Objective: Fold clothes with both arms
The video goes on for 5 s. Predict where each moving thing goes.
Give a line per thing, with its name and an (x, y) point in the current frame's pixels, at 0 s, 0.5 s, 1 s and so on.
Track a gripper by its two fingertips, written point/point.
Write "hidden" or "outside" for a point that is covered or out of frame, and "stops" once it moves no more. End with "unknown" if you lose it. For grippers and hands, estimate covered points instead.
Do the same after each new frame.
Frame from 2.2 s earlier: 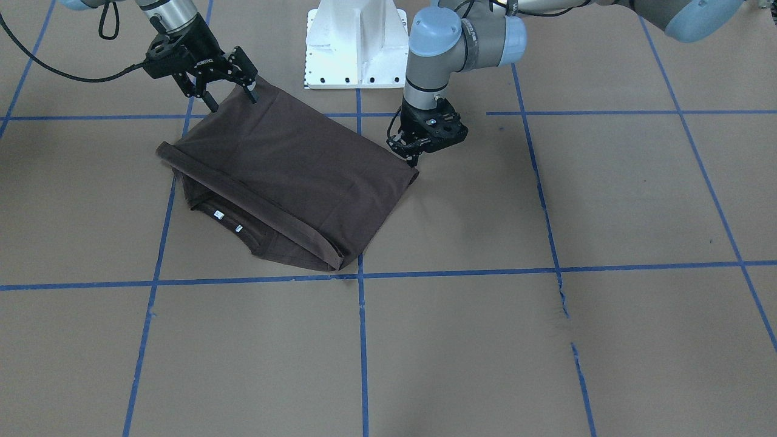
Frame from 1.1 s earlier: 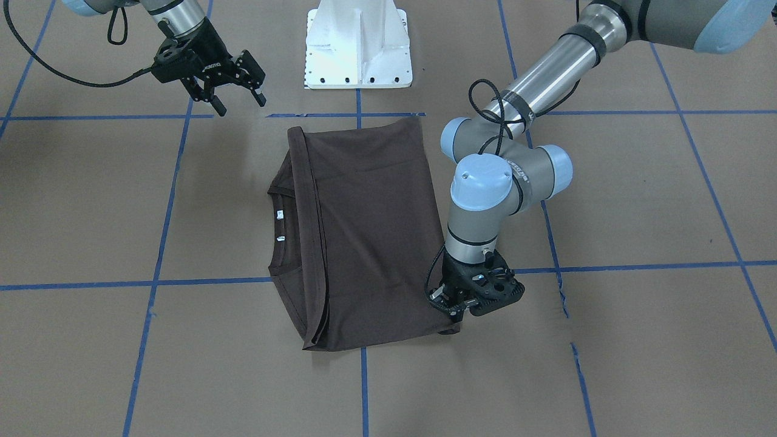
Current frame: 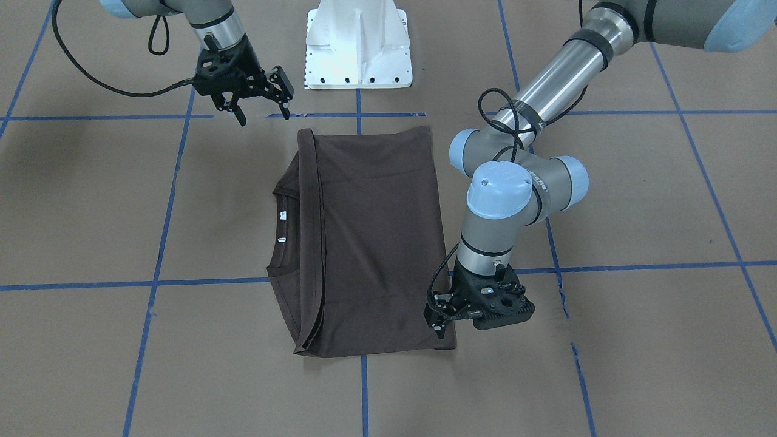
robot's left gripper: (484, 328)/(440, 336) (493, 270)/(446, 277) (482, 247)/(436, 253) (482, 247)/(436, 252) (483, 247)/(438, 253) (485, 246)/(440, 252) (485, 246)/(439, 251) (484, 245)/(438, 251) (482, 244)/(436, 249) (484, 243)/(438, 247) (458, 180)/(421, 186)
robot's right gripper: (287, 119)/(247, 125) (319, 136)/(278, 138) (319, 143)/(280, 145) (319, 144)/(280, 147) (316, 144)/(278, 146) (311, 145)/(273, 146) (303, 147)/(264, 148) (284, 152)/(245, 153) (267, 154)/(225, 155) (305, 184)/(260, 187) (323, 183)/(278, 189)

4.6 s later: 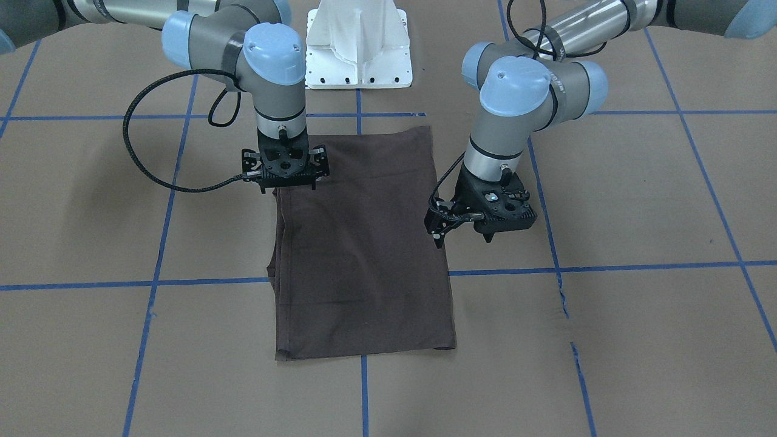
robot's left gripper: (484, 240)/(439, 244) (447, 165)/(412, 172) (428, 135)/(398, 147) (436, 128)/(406, 142) (434, 126)/(407, 138) (429, 130)/(411, 138) (420, 135)/(419, 135) stops
robot's right gripper: (312, 187)/(266, 191) (322, 182)/(278, 188) (313, 181)/(270, 189) (314, 180)/(271, 188) (314, 179)/(272, 187) (313, 180)/(271, 187) (312, 180)/(270, 188) (309, 173)/(268, 174) (325, 150)/(291, 143) (325, 143)/(292, 132) (325, 148)/(292, 136)

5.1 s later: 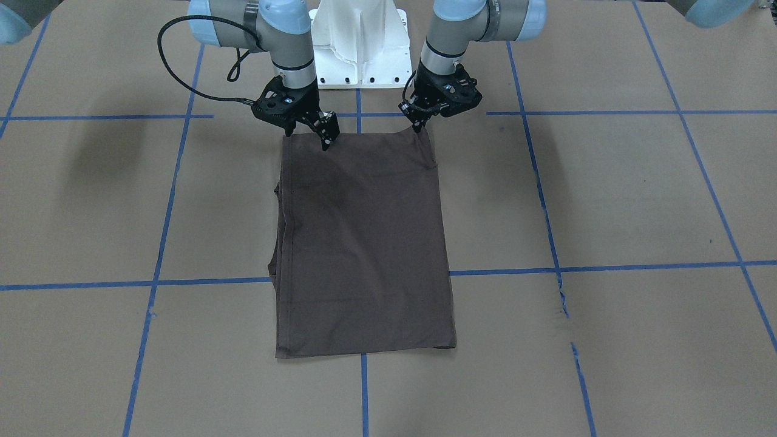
dark brown T-shirt: (362, 245) (362, 245) (362, 245) (362, 245) (362, 244) (362, 242) (362, 240) (362, 232) (363, 224) (363, 223) (363, 235)
robot's left gripper: (417, 131)/(416, 131) (418, 132)/(416, 132) (419, 133)/(417, 134) (420, 134)/(418, 135) (420, 135)/(419, 135) (420, 136)/(419, 136) (421, 127)/(419, 127) (421, 88)/(420, 88) (419, 92)/(417, 93) (432, 146)/(431, 147) (433, 187)/(431, 187)
robot's right gripper: (325, 149)/(291, 137) (321, 154)/(288, 141) (320, 153)/(287, 139) (319, 152)/(289, 140) (314, 151)/(300, 146) (315, 148)/(313, 148) (318, 140)/(316, 140) (314, 108)/(312, 108) (318, 130)/(317, 129) (311, 173)/(309, 172) (318, 199)/(316, 199)

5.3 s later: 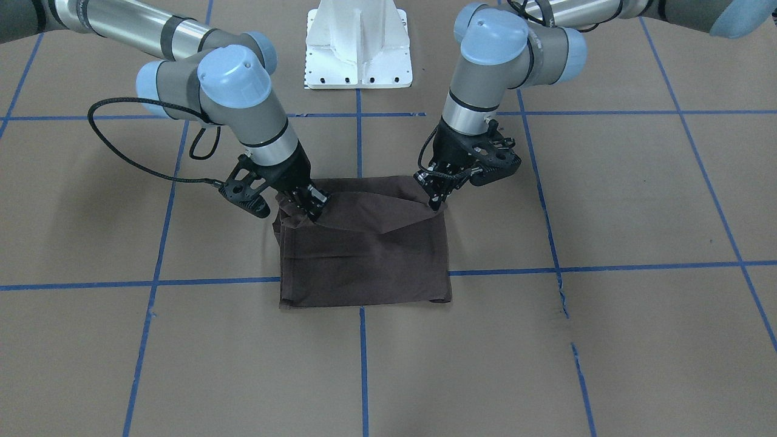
robot's left gripper: (435, 208)/(433, 208) (450, 284)/(438, 289) (524, 320)/(485, 335) (628, 295)/(582, 299) outside/(757, 251) outside outside outside stops
robot's right gripper: (316, 218)/(314, 217) (307, 279)/(295, 271) (295, 322)/(257, 298) (233, 318)/(184, 304) (53, 301)/outside outside outside outside outside outside outside

